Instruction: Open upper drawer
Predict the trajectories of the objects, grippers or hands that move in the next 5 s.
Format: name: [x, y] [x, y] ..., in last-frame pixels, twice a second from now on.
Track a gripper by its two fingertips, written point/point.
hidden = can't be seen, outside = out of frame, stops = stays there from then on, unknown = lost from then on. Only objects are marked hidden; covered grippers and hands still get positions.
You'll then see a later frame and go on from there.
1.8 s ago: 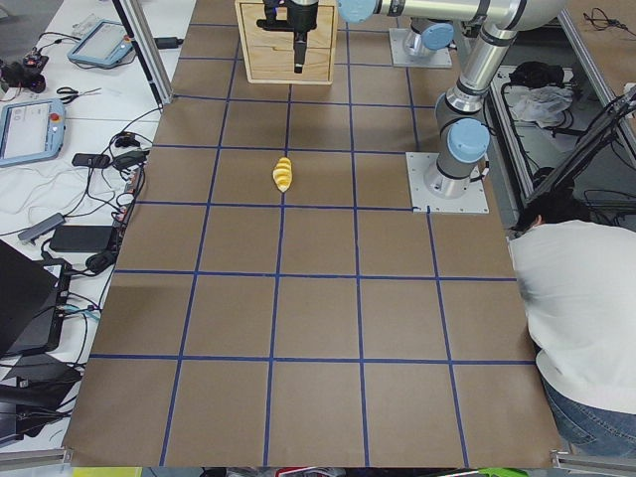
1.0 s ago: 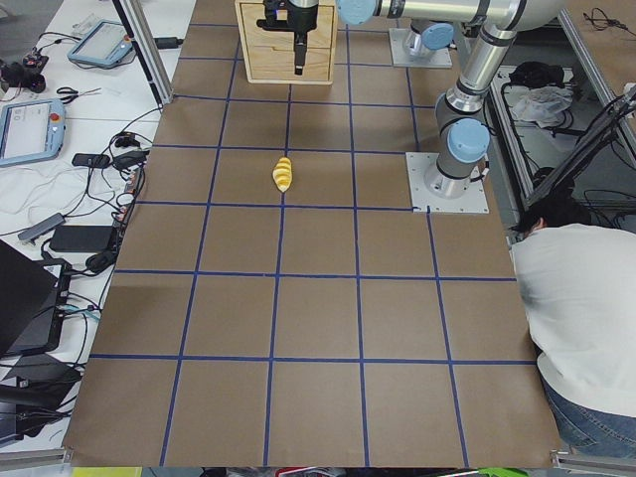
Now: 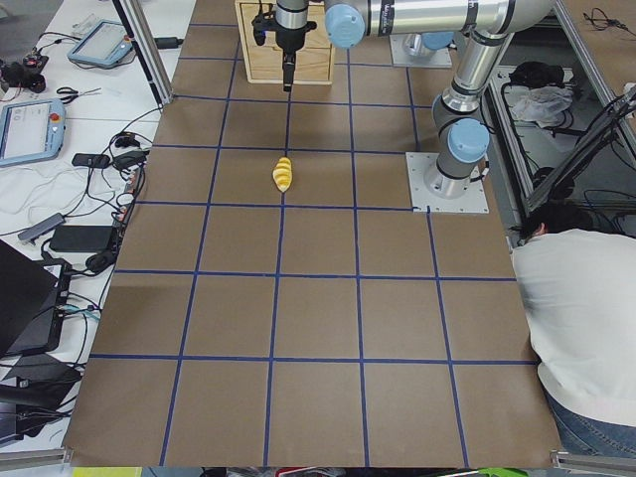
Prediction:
robot's left gripper: [288, 91]/[288, 70] [285, 76]/[281, 51] [293, 59]/[287, 36] [292, 45]/[285, 23] [293, 40]/[284, 18] [293, 42]/[285, 20] [294, 45]/[287, 23] [294, 47]/[287, 26] [294, 48]/[287, 27] [295, 51]/[289, 30] [295, 55]/[291, 33]

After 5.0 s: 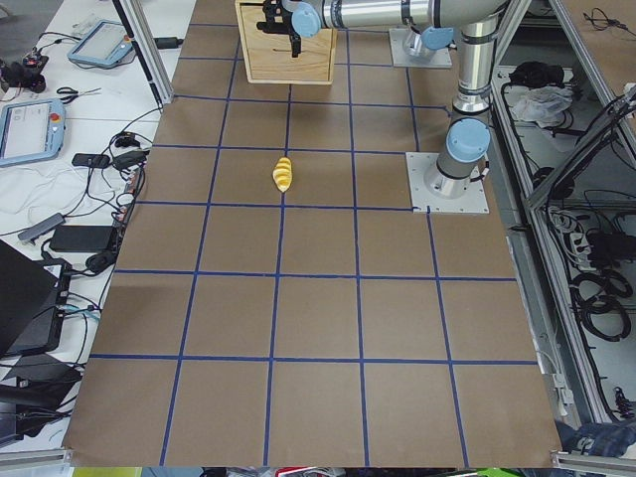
wooden upper drawer with black handle: [285, 26] [285, 27] [285, 28] [285, 29] [285, 31] [285, 33] [285, 36] [285, 38] stops
robot's left gripper: [295, 55]/[291, 34] [295, 58]/[291, 37] [295, 61]/[292, 40] [295, 67]/[293, 46] [294, 68]/[291, 48] [294, 72]/[292, 52] [293, 76]/[291, 56] [293, 78]/[291, 58] [292, 83]/[290, 62] stops

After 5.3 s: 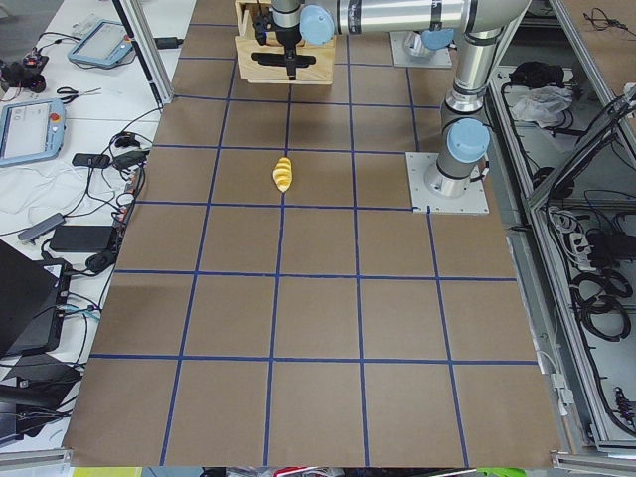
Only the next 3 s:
robot's left gripper: [294, 79]/[292, 58] [306, 67]/[305, 46] [309, 74]/[309, 53] [297, 82]/[297, 60] [297, 79]/[297, 58] [299, 81]/[299, 59] [301, 81]/[302, 59]

